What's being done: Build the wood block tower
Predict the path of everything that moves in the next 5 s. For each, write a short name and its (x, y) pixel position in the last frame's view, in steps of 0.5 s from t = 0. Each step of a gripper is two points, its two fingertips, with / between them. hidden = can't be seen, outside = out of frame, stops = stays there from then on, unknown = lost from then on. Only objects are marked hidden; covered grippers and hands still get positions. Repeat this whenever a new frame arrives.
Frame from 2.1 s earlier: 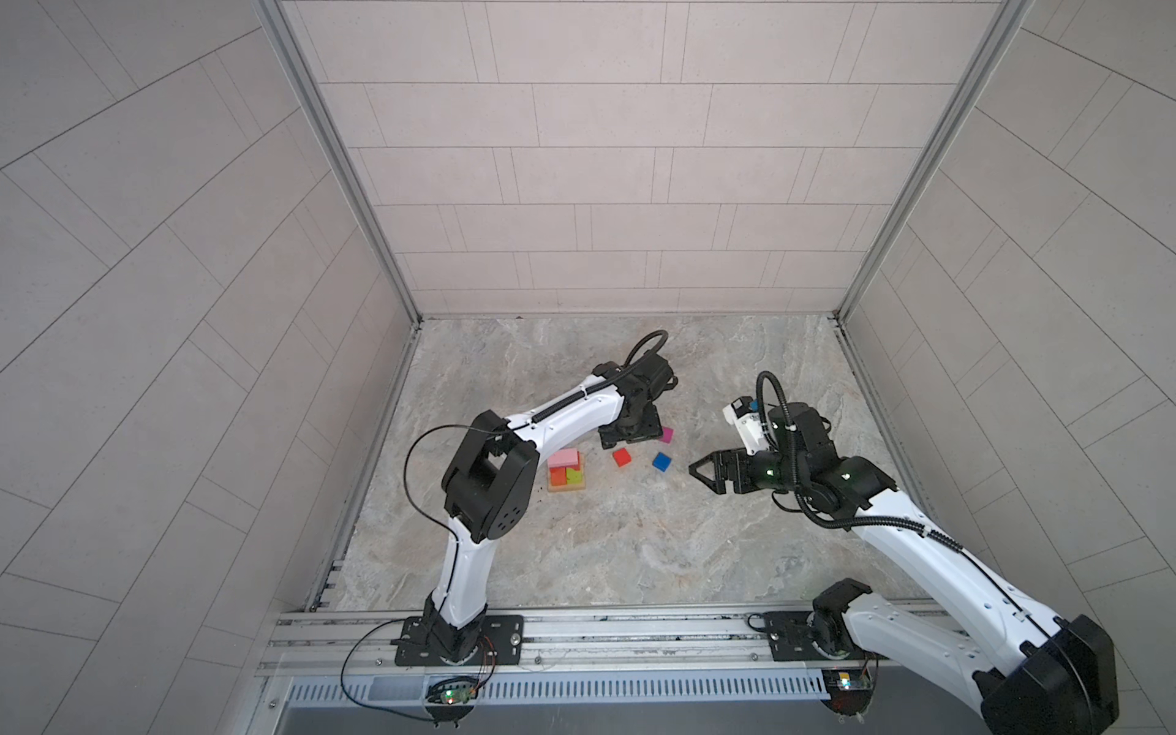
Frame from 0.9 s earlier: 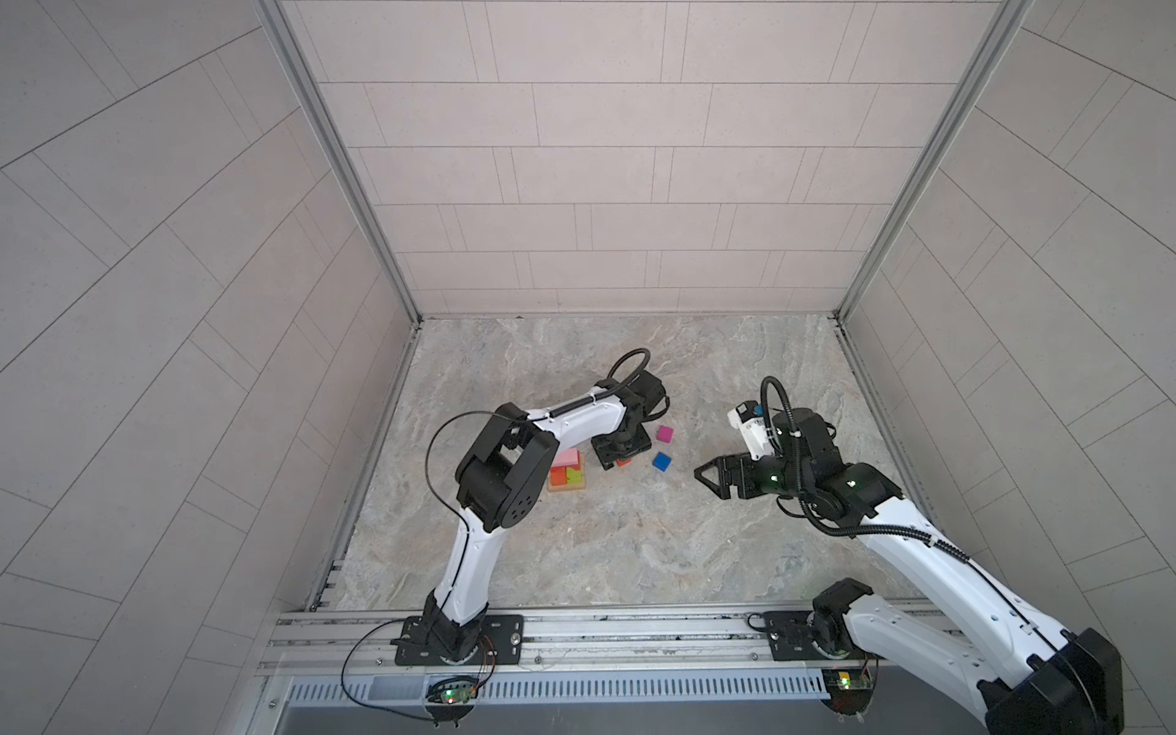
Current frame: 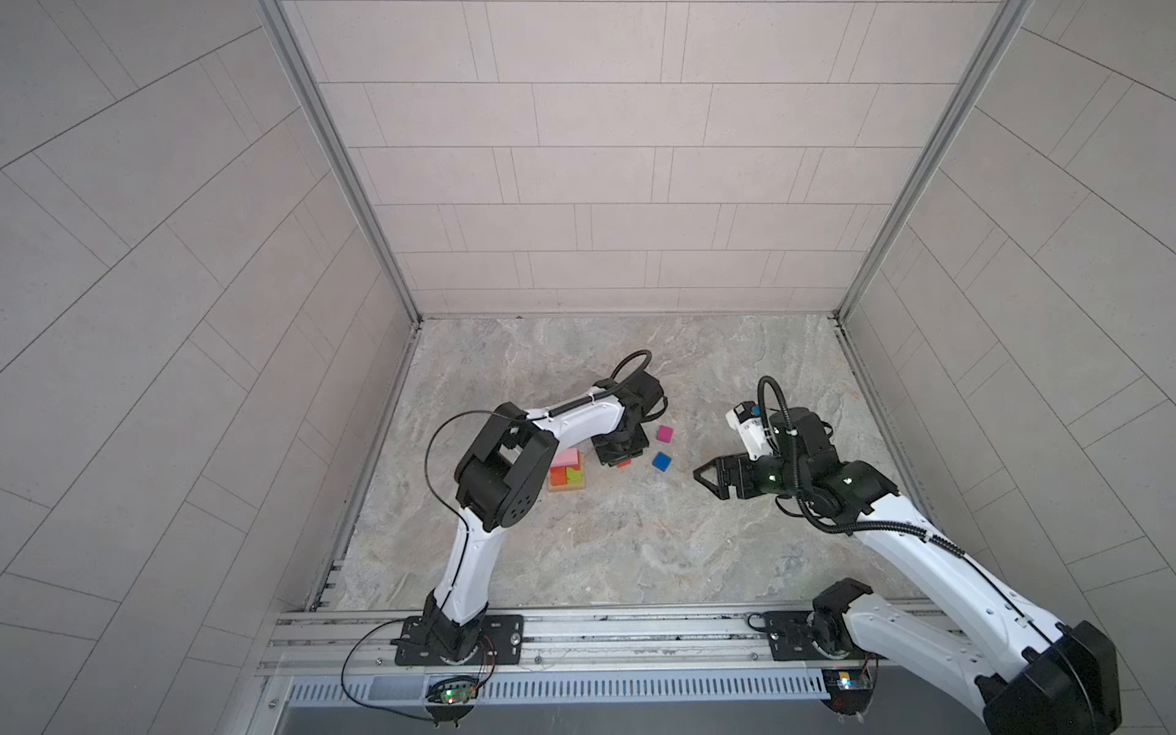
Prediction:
small red cube: (621, 458) (623, 437) (568, 435) (559, 452) stops
left gripper: (614, 461)/(630, 454) (614, 439)/(632, 435) (559, 437)/(577, 434) (549, 454)/(568, 450) (549, 454)/(568, 450) (549, 456)/(568, 452) (551, 458)/(570, 454) (551, 458)/(570, 454) (549, 456)/(572, 452) (544, 452)/(576, 448) (539, 449)/(580, 444)

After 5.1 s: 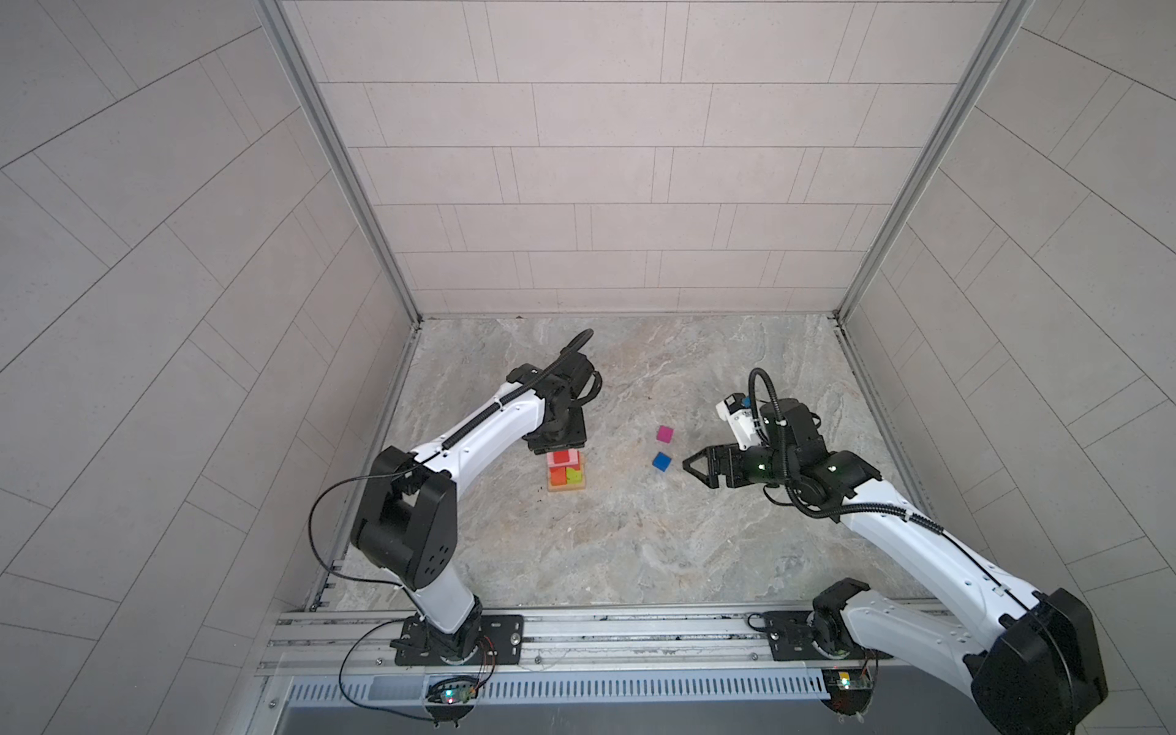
left gripper: (538, 448)/(581, 443) (513, 444)/(565, 436) (508, 442)/(566, 435) (526, 443)/(584, 441) (590, 432)/(641, 442) (631, 432)/(673, 446) (641, 445)/(681, 459) (643, 451)/(682, 466) (646, 455)/(678, 468) (651, 458)/(672, 466) (640, 446)/(657, 453)
right gripper: (682, 463)/(684, 467) (665, 461)/(667, 464) (657, 459)/(658, 463) (658, 459)/(660, 463) (687, 459)/(689, 463) (702, 461)/(704, 464) stops

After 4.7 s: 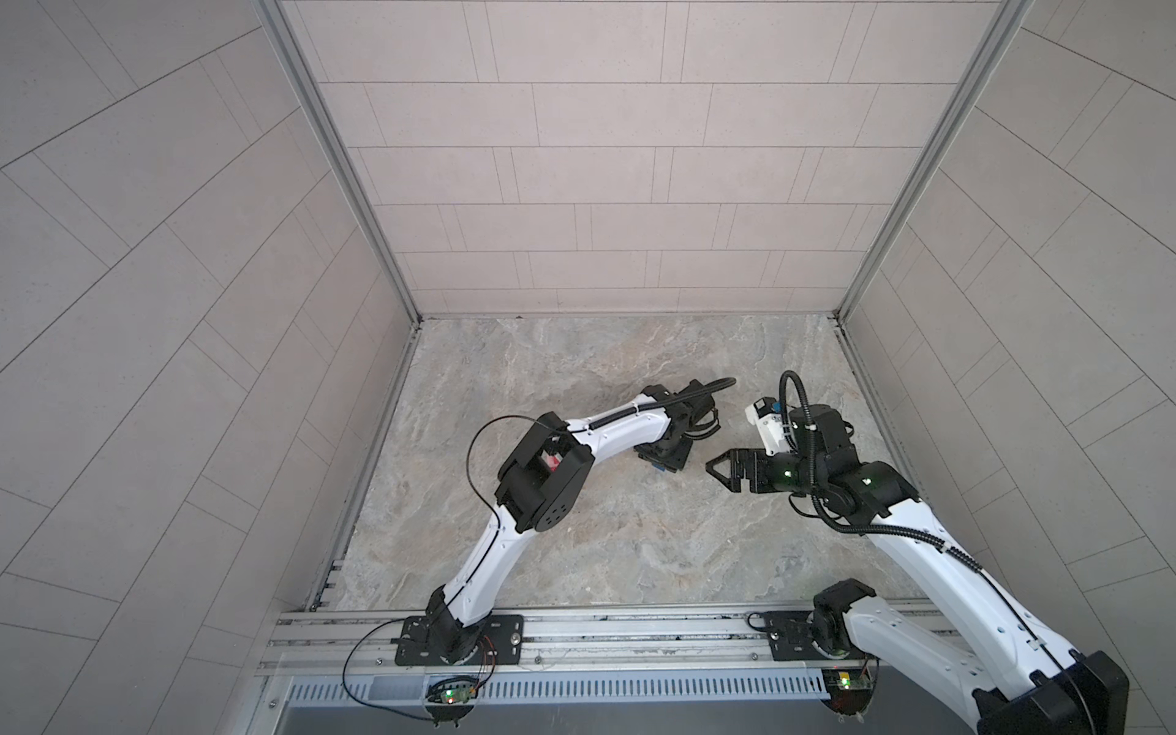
small blue cube: (661, 461) hidden hidden (570, 435) (564, 442) stops
left gripper: (652, 458)/(669, 465) (631, 438)/(649, 445) (611, 419)/(629, 425) (573, 427)/(591, 429) (555, 443)/(573, 441) (551, 448)/(570, 445) stops
right gripper: (706, 465)/(707, 469) (703, 462)/(705, 466) (701, 460)/(702, 464) (695, 456)/(697, 460) (692, 455)/(693, 459) stops

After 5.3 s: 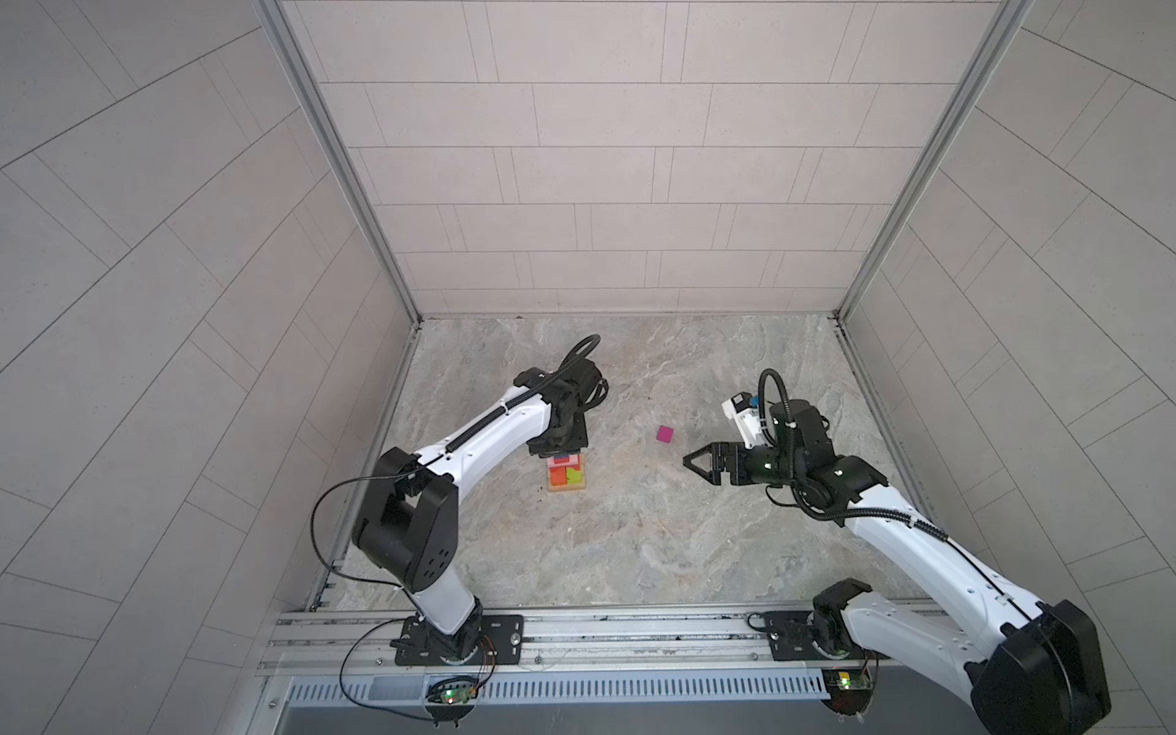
left gripper: (551, 452)/(570, 448) (551, 452)/(570, 448) (550, 454)/(571, 450) (542, 454)/(581, 448) (536, 439)/(586, 435) (566, 421)/(616, 424) (616, 421)/(663, 432) (636, 421)/(677, 433) (643, 427)/(676, 436) (650, 429)/(675, 437) (656, 431)/(672, 436)

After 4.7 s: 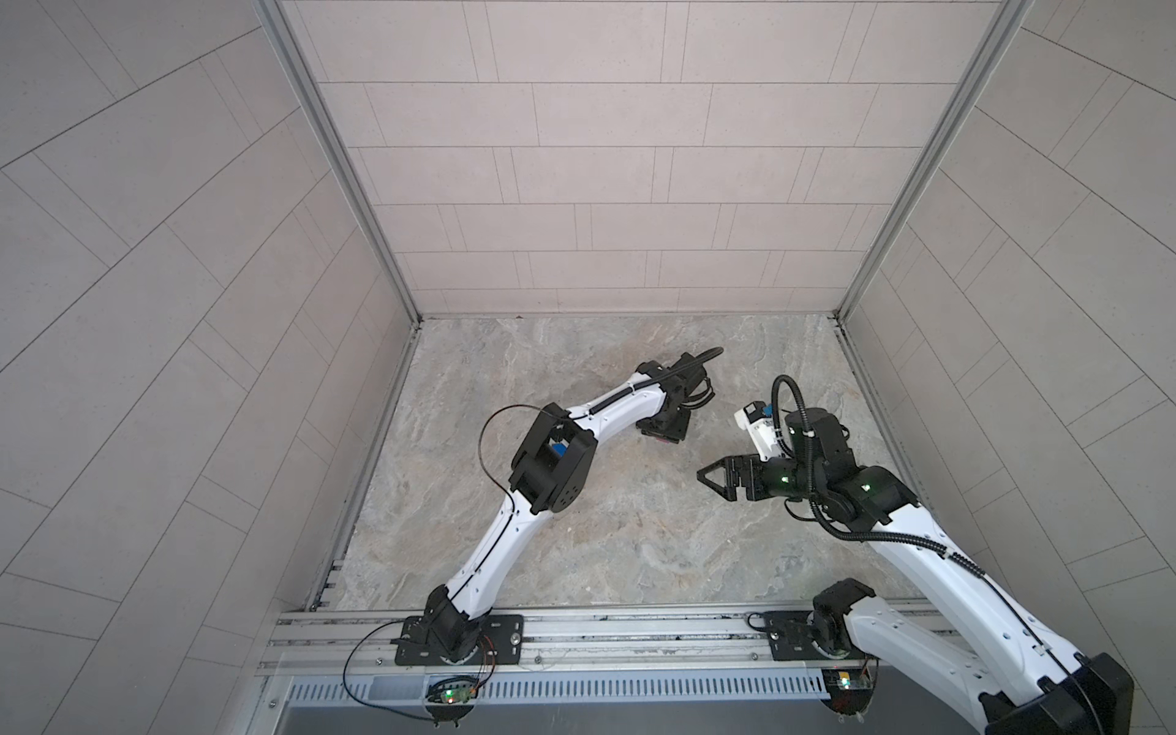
left gripper: (652, 430)/(674, 437) (654, 425)/(671, 430) (631, 402)/(649, 407) (593, 405)/(611, 408) (560, 426)/(579, 426) (549, 439)/(567, 437) stops

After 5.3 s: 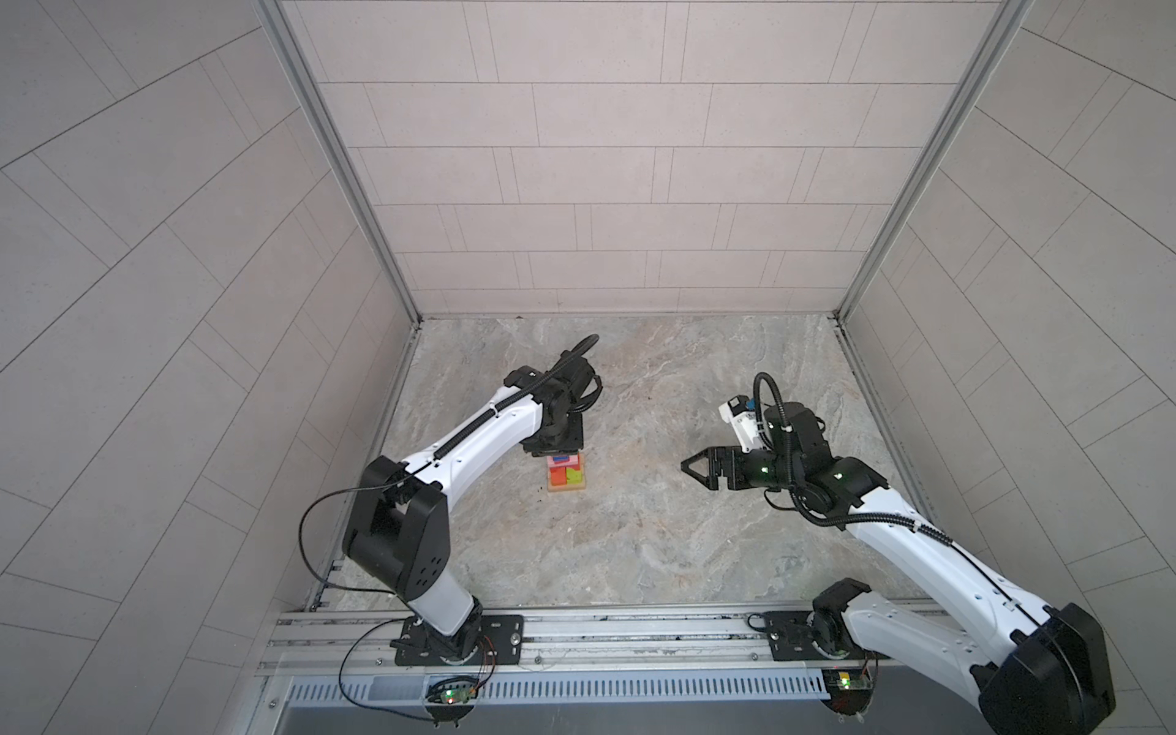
left gripper: (549, 448)/(568, 445) (549, 448)/(568, 447) (543, 451)/(575, 448) (530, 452)/(570, 447) (511, 453)/(554, 445) (488, 454)/(535, 442) (456, 437)/(499, 422) (456, 447)/(495, 442) (457, 439)/(497, 436) (458, 431)/(500, 430) (459, 424)/(502, 424)
right gripper: (680, 465)/(682, 469) (680, 465)/(682, 469) (680, 465)/(682, 469) (679, 465)/(681, 469) (679, 466)/(681, 470) (678, 466)/(680, 469) (717, 431)/(719, 435) (754, 428)/(758, 430) (758, 426)/(765, 428) (763, 424)/(771, 426) (766, 423)/(777, 424)

